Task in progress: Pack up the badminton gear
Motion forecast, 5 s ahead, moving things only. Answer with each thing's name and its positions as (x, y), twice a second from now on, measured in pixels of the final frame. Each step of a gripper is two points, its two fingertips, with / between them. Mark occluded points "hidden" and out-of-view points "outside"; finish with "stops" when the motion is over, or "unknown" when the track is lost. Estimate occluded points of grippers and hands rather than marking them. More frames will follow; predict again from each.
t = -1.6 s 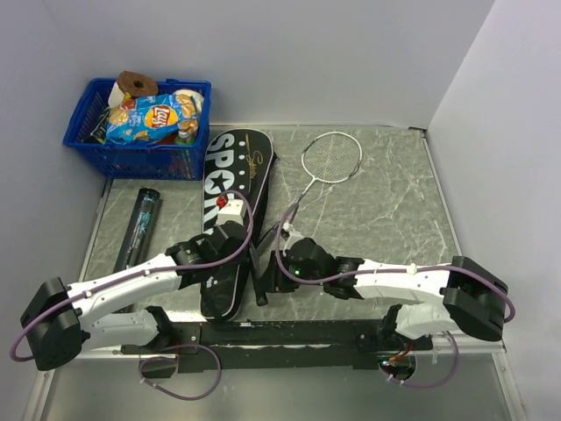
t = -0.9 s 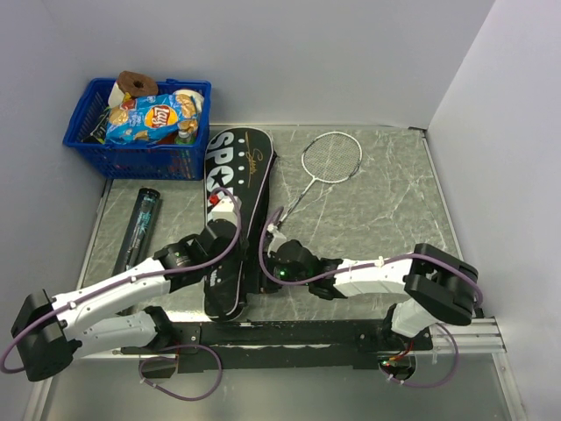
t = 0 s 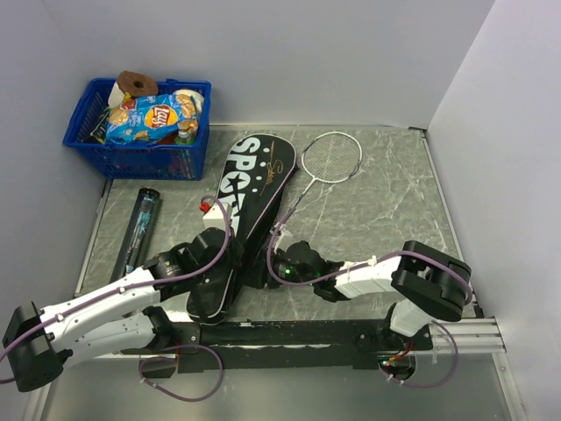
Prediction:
white badminton racket: (302, 196) (302, 196) (302, 196) (302, 196) (302, 196) (302, 196) (302, 196) (302, 196) (302, 196) (303, 198) (308, 208)
robot's right gripper: (239, 279)/(247, 279) (239, 284)/(244, 284) (231, 285)/(236, 285) (222, 281)/(223, 281) (229, 281)/(235, 280) (278, 229)/(290, 230) (299, 196)/(312, 199) (302, 196)/(314, 200) (297, 191)/(309, 196) (299, 198)/(310, 202) (305, 201)/(305, 201)

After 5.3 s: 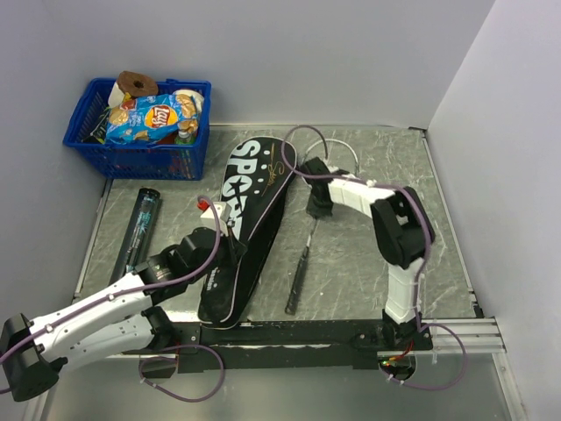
black SPORT racket bag: (248, 222) (254, 217) (257, 213) (258, 211) (255, 213) (250, 216) (246, 218) stops
white badminton racket: (316, 220) (328, 235) (321, 268) (309, 280) (286, 263) (274, 237) (264, 216) (265, 217) (265, 217) (263, 216) (255, 215)
robot's left gripper: (245, 247)/(245, 247) (253, 237)/(253, 237) (260, 227)/(260, 227) (265, 228)/(265, 228) (261, 239)/(261, 239) (262, 246)/(262, 246) stops
robot's right gripper: (317, 217)/(317, 217) (329, 233)/(329, 233) (320, 265)/(320, 265) (308, 275)/(308, 275) (281, 254)/(281, 254) (274, 221)/(274, 221) (268, 210)/(280, 211) (289, 243)/(301, 243) (291, 278)/(301, 277) (286, 287)/(293, 287) (276, 281)/(281, 282)

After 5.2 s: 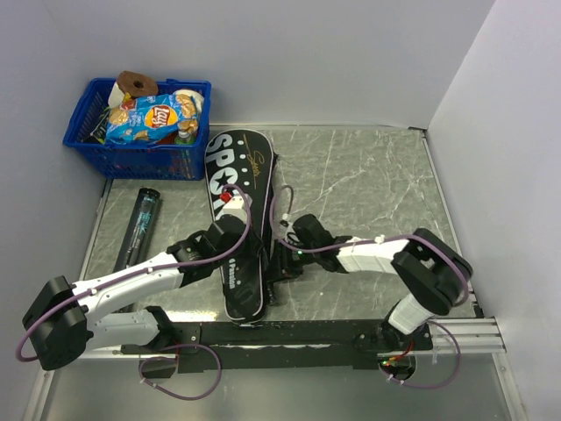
black SPORT racket bag: (241, 217) (239, 216) (239, 218) (242, 221) (243, 221) (242, 222) (241, 223) (243, 224) (245, 227) (250, 236) (257, 249)
robot's left gripper: (262, 243)/(262, 243) (257, 242)/(257, 242) (255, 246)/(255, 246) (260, 248)/(260, 248) (260, 248)/(260, 248) (260, 249)/(260, 249) (260, 250)/(260, 250) (257, 251)/(257, 251) (256, 261)/(256, 261) (270, 278)/(270, 278) (284, 296)/(284, 296)
robot's right gripper: (263, 278)/(268, 279) (245, 278)/(249, 279) (243, 276)/(252, 277) (262, 278)/(272, 279) (269, 281)/(273, 281) (264, 279)/(267, 279) (247, 285)/(249, 286) (240, 285)/(244, 285) (283, 244)/(295, 246) (304, 199)/(318, 205) (297, 184)/(310, 191)

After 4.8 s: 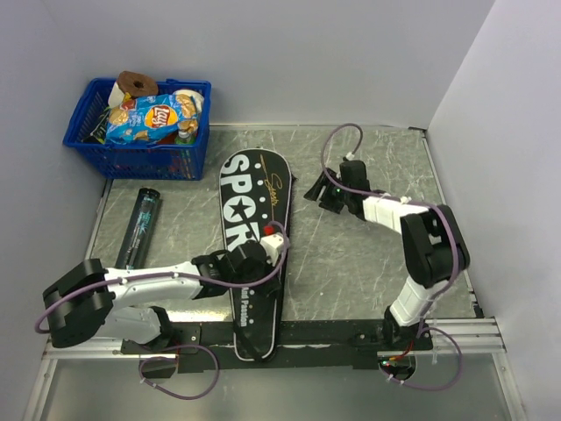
black SPORT racket bag: (255, 244) (260, 256) (260, 259) (259, 260) (272, 242) (280, 220) (276, 210) (271, 211) stops
robot's left gripper: (280, 286)/(280, 286) (284, 301)/(284, 301) (282, 305)/(282, 305) (282, 304)/(282, 304) (263, 284)/(263, 284) (241, 258)/(241, 258) (242, 241)/(242, 241) (230, 239)/(230, 239) stops
robot's right gripper: (305, 196)/(319, 203) (294, 179)/(307, 186) (289, 174)/(300, 178) (291, 181)/(291, 181) (335, 185)/(335, 185) (352, 198)/(352, 198) (351, 196)/(361, 204) (359, 208)/(369, 212) (338, 209)/(347, 212) stops

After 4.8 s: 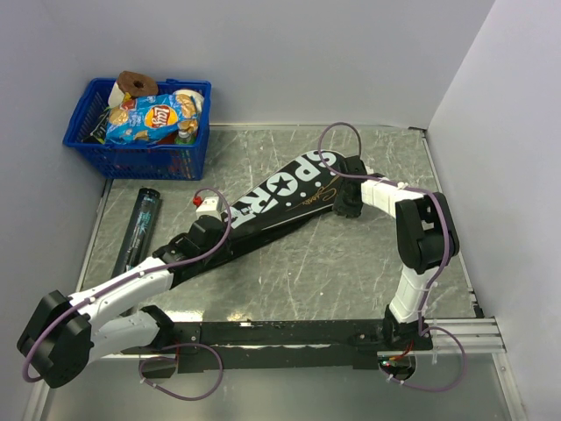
robot's right gripper: (338, 212)/(347, 216) (342, 209)/(349, 212) (343, 208)/(347, 210) (341, 206)/(341, 206) (334, 210)/(336, 211) (338, 208)/(345, 210) (339, 203)/(345, 205) (338, 202)/(343, 204) (338, 201)/(338, 201) (335, 203)/(335, 203) (342, 196)/(350, 197)

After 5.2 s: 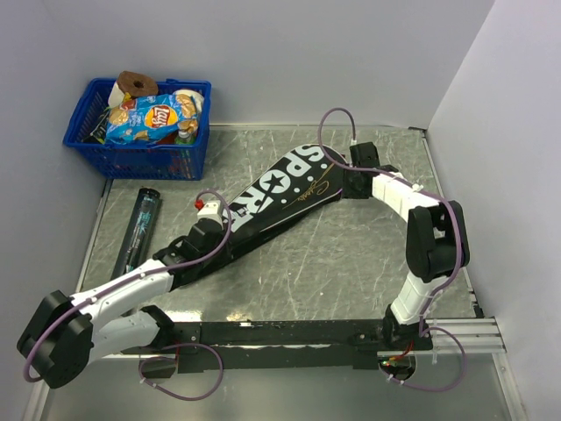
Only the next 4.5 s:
robot's left gripper: (231, 245)/(231, 245) (231, 247)/(231, 247) (231, 246)/(231, 246) (231, 246)/(231, 246) (231, 246)/(231, 246) (231, 245)/(231, 245) (228, 245)/(228, 245) (223, 241)/(241, 239) (240, 236)/(242, 236) (242, 231)/(243, 231)
robot's right gripper: (346, 196)/(353, 196) (335, 197)/(343, 196) (334, 200)/(341, 200) (334, 200)/(339, 200) (332, 199)/(337, 199) (331, 194)/(331, 194) (332, 210)/(332, 210) (327, 178)/(332, 178) (312, 167)/(315, 168) (318, 187)/(321, 188)

